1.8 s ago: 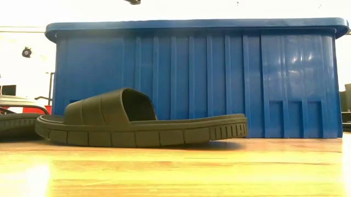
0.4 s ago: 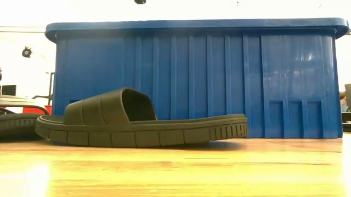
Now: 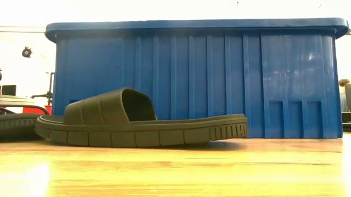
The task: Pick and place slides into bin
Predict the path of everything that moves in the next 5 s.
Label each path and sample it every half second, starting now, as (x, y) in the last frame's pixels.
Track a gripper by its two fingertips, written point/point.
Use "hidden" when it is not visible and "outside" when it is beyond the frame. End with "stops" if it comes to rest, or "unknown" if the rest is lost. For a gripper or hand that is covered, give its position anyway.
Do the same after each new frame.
black slide sandal: hidden (225, 1) (207, 4) (194, 7) hidden hidden hidden hidden hidden hidden hidden
right gripper: outside outside outside outside outside (184, 90)/(188, 92) (184, 104)/(188, 106) (184, 109)/(189, 111) (180, 109)/(195, 112) (179, 104)/(198, 107) (181, 93)/(200, 95)

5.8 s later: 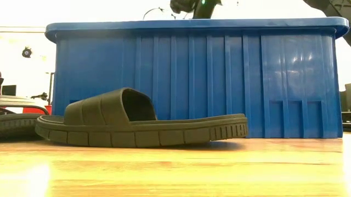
right gripper: (184, 74)/(203, 77) (197, 50)/(214, 53) (216, 21)/(227, 24) (208, 0)/(217, 3) outside (112, 31)/(152, 57) (108, 63)/(146, 84) outside outside outside outside

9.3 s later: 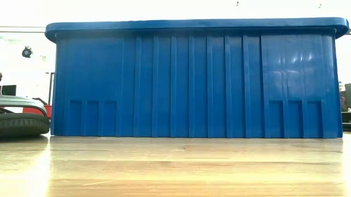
black slide sandal: hidden hidden (165, 2) (156, 1) hidden hidden hidden hidden hidden hidden hidden

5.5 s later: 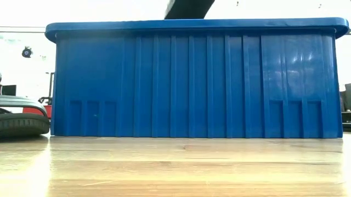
black slide sandal: (190, 7) (184, 19) hidden hidden hidden hidden hidden hidden hidden hidden hidden
right gripper: outside (189, 33)/(194, 35) (189, 63)/(194, 65) (187, 90)/(192, 92) (186, 100)/(192, 101) (183, 98)/(197, 100) (181, 89)/(200, 92) (181, 81)/(200, 84) (182, 77)/(202, 80) (184, 61)/(203, 64) outside

